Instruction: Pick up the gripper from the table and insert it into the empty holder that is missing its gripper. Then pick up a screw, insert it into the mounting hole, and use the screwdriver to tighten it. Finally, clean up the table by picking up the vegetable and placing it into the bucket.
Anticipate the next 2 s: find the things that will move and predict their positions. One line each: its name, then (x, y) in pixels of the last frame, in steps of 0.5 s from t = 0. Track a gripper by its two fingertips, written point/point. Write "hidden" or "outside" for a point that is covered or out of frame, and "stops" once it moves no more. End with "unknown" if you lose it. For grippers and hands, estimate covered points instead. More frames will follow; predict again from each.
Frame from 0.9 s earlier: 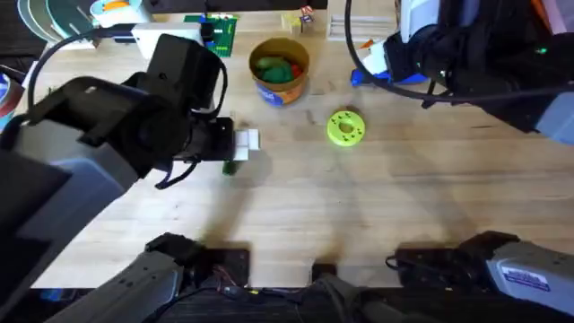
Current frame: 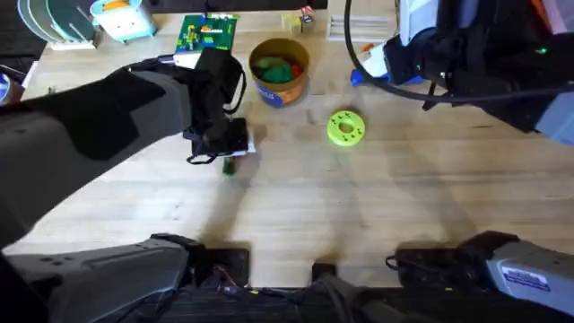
green toy vegetable: (231, 158) (232, 117) (246, 50) (277, 49) (288, 57)
left gripper: (242, 151)/(222, 152) (240, 110)/(227, 113) (251, 37)/(239, 43) (281, 35)/(269, 44) (302, 21)/(266, 61)
right gripper: (361, 50)/(368, 57) (361, 50)/(368, 57) (361, 50)/(368, 57) (363, 57)/(368, 64) (361, 68)/(366, 75)

